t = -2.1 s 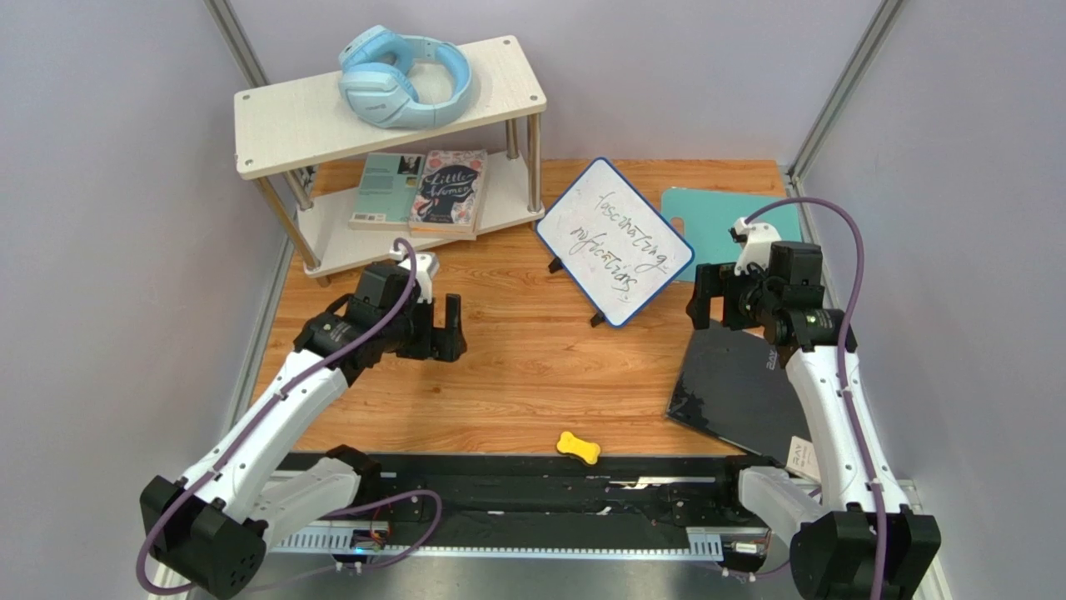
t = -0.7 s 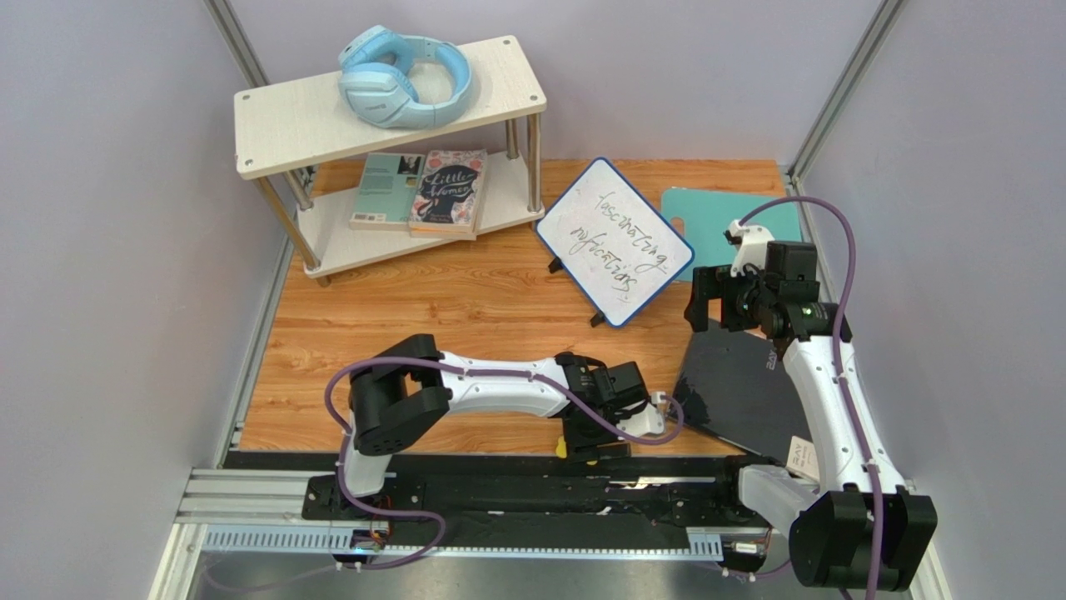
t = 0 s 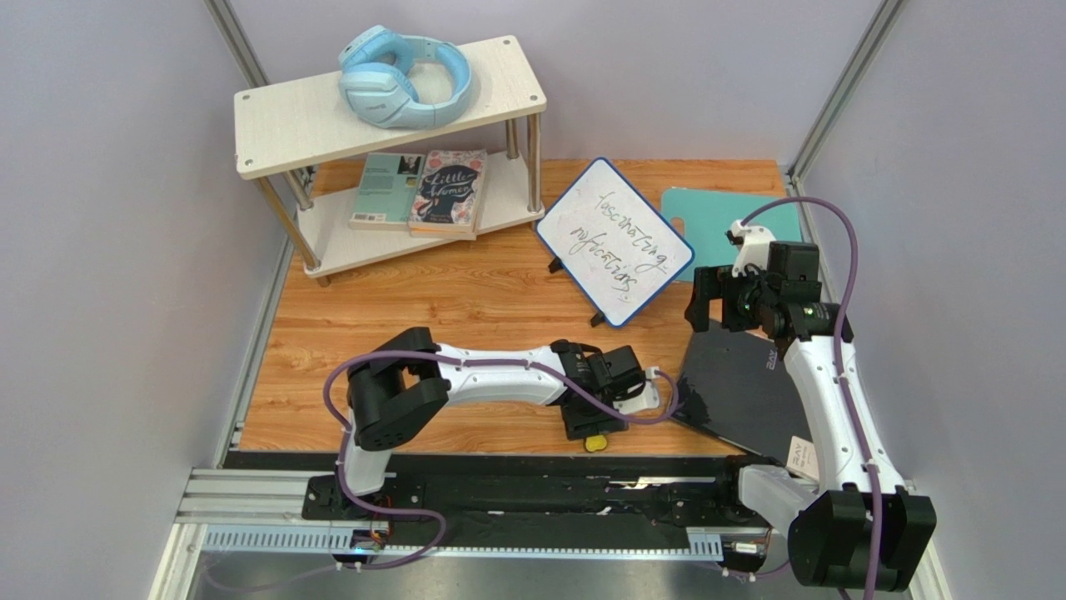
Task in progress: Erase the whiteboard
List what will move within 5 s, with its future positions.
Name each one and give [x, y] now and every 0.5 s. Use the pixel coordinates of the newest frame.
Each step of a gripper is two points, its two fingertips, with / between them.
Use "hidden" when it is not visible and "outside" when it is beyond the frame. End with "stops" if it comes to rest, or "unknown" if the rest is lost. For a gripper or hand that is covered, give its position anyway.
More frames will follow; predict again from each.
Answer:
yellow bone-shaped eraser: [590, 433] [592, 431] hidden hidden hidden [588, 413] [588, 413] [588, 413] [585, 409] [569, 382] [552, 342]
left gripper: [606, 430]/[575, 437] [608, 422]/[577, 428] [621, 443]/[589, 441] [625, 459]/[594, 456] [605, 439]/[576, 440] [575, 403]/[548, 387] [607, 436]/[579, 409] [601, 434]/[575, 410] [597, 424]/[574, 404] [580, 390]/[560, 376] [564, 349]/[542, 336]
right gripper: [698, 330]/[730, 330] [698, 332]/[730, 332] [701, 332]/[732, 333] [704, 333]/[736, 334] [706, 335]/[738, 336] [707, 337]/[738, 338] [708, 336]/[740, 338] [710, 335]/[742, 338] [710, 333]/[743, 336] [707, 306]/[739, 312] [692, 256]/[719, 265]

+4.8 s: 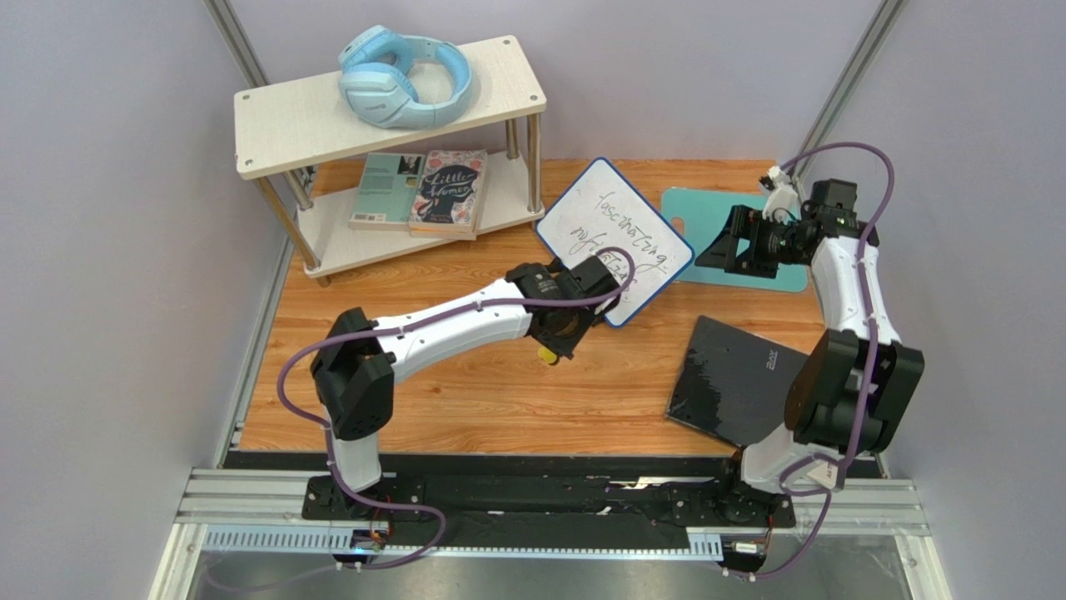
yellow bone-shaped eraser: [553, 347] [550, 333] [550, 330] [543, 328] [553, 307] hidden hidden [602, 198] [628, 228] [634, 247] [588, 231]
blue-framed whiteboard: [615, 242] [615, 242] [615, 242] [615, 248] [615, 256] stops
left gripper: [565, 353]/[543, 340] [562, 341]/[540, 328] [561, 338]/[540, 325] [555, 335]/[533, 322] [563, 314]/[541, 302] [603, 262]/[583, 254] [590, 210]/[571, 203] [606, 213]/[588, 204] [630, 242]/[611, 230] [637, 256]/[621, 244] [595, 235]/[577, 227]
right gripper: [698, 262]/[728, 272] [681, 244]/[702, 252] [675, 247]/[689, 252] [675, 255]/[681, 258] [676, 263]/[681, 266] [676, 267]/[681, 270] stops

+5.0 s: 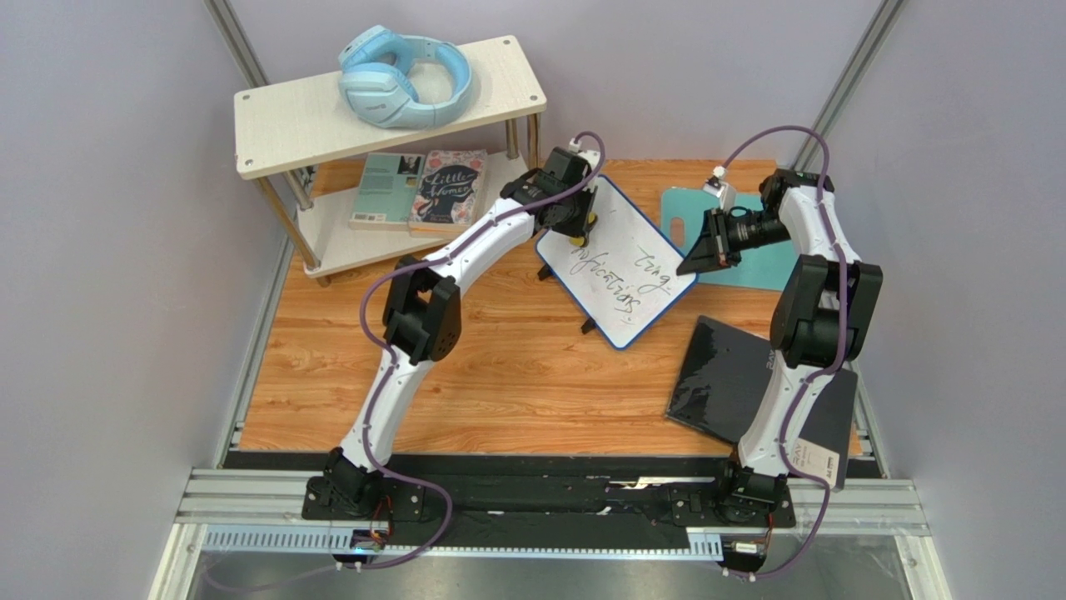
yellow bone-shaped eraser: [585, 230] [608, 240] hidden hidden hidden [670, 299] [653, 286] [616, 263] [571, 236] [574, 233] [631, 257]
left gripper: [591, 233]/[573, 225] [618, 251]/[599, 241] [653, 287]/[634, 275] [663, 301]/[645, 289] [667, 306]/[649, 294] [670, 310]/[653, 297] [655, 296]/[638, 285] [619, 272]/[603, 261] [578, 240]/[560, 233] [580, 238]/[562, 230] [636, 263]/[621, 252]

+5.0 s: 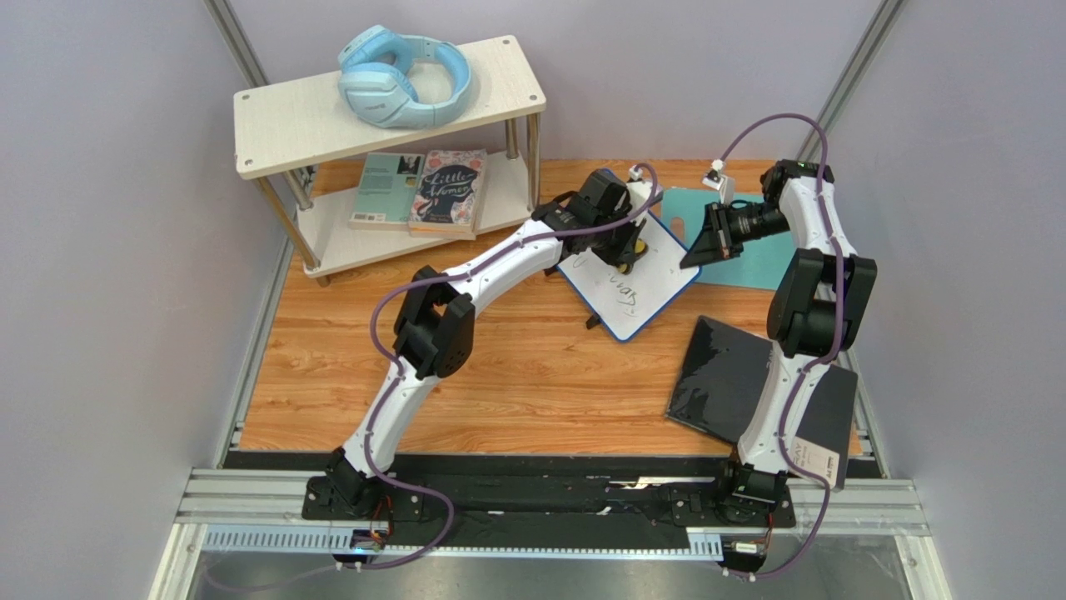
yellow bone-shaped eraser: [633, 257] [592, 257] [567, 257] [590, 261] [590, 258] [599, 260] [641, 295] [648, 336] [646, 343] hidden hidden
left gripper: [638, 263]/[623, 252] [597, 262]/[582, 252] [573, 260]/[557, 252] [596, 265]/[580, 256] [596, 262]/[580, 253] [604, 266]/[589, 255] [644, 303]/[629, 290] [649, 344]/[634, 333] [648, 351]/[633, 340] [620, 305]/[602, 295] [615, 298]/[597, 288]

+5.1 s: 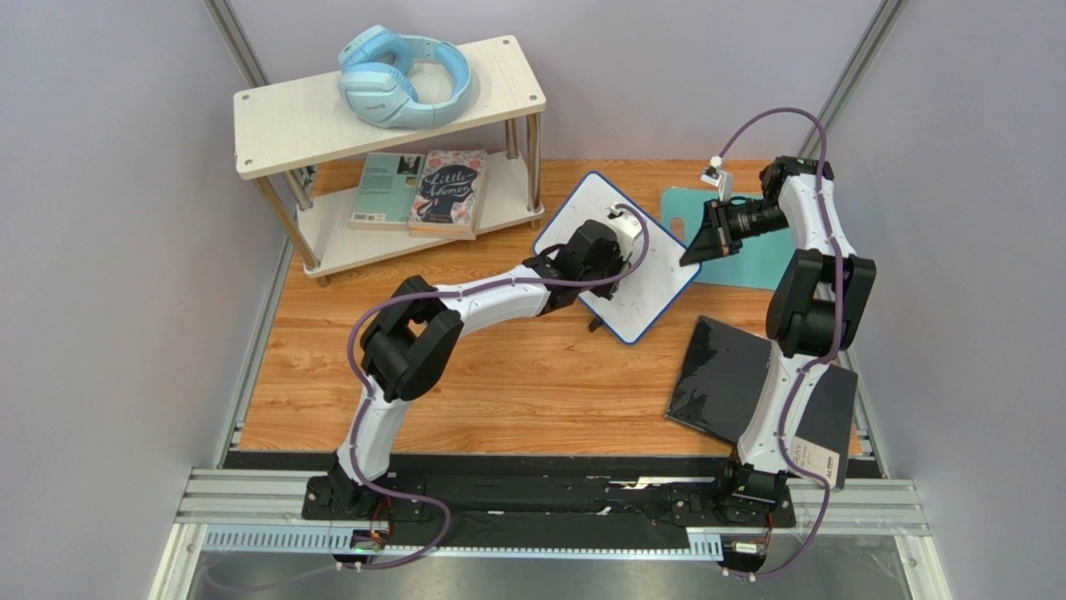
yellow bone-shaped eraser: hidden hidden hidden hidden [637, 238] [652, 263] [665, 287] [631, 252] [594, 225] [581, 204] [591, 184]
left gripper: [615, 297]/[596, 287] [629, 327]/[611, 317] [630, 321]/[611, 311] [616, 282]/[598, 272] [640, 248]/[624, 236] [655, 271]/[640, 260] [666, 295]/[651, 283] [635, 258]/[620, 247] [601, 229]/[584, 220] [586, 209]/[570, 201] [596, 193]/[579, 185]

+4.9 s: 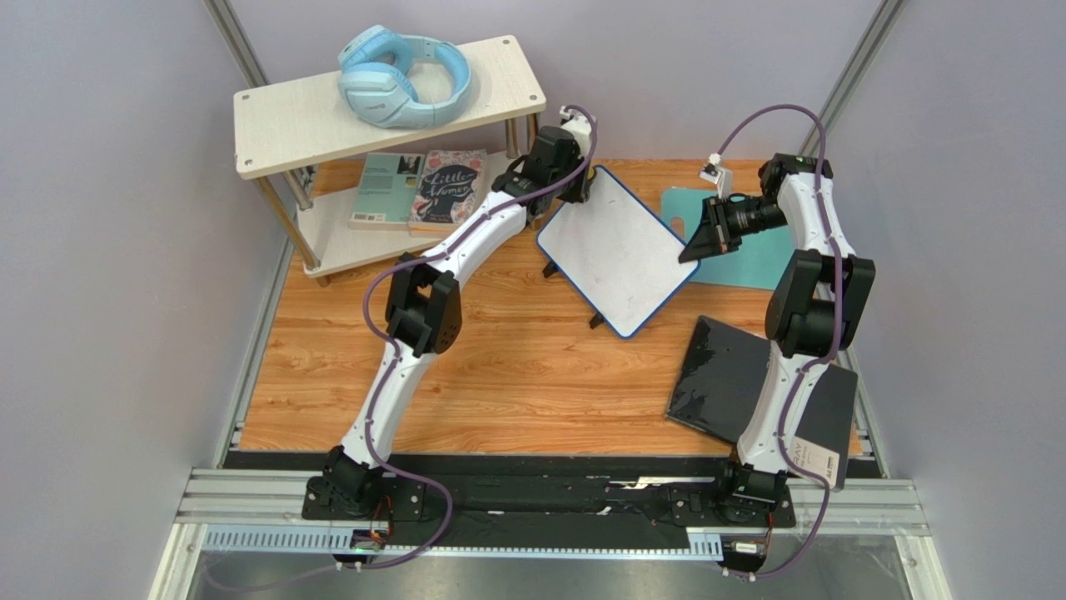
yellow bone-shaped eraser: [585, 185] [611, 182] [620, 188] [600, 200] [581, 193] [578, 183] [584, 177] [584, 198] [577, 228] [586, 278] [613, 300]
left gripper: [590, 193]/[573, 185] [615, 192]/[598, 183] [623, 197]/[606, 188] [605, 206]/[588, 198] [587, 202]/[571, 194] [583, 193]/[567, 185] [589, 187]/[573, 178] [589, 205]/[573, 197] [582, 232]/[567, 223] [592, 280]/[575, 271] [620, 302]/[603, 292]

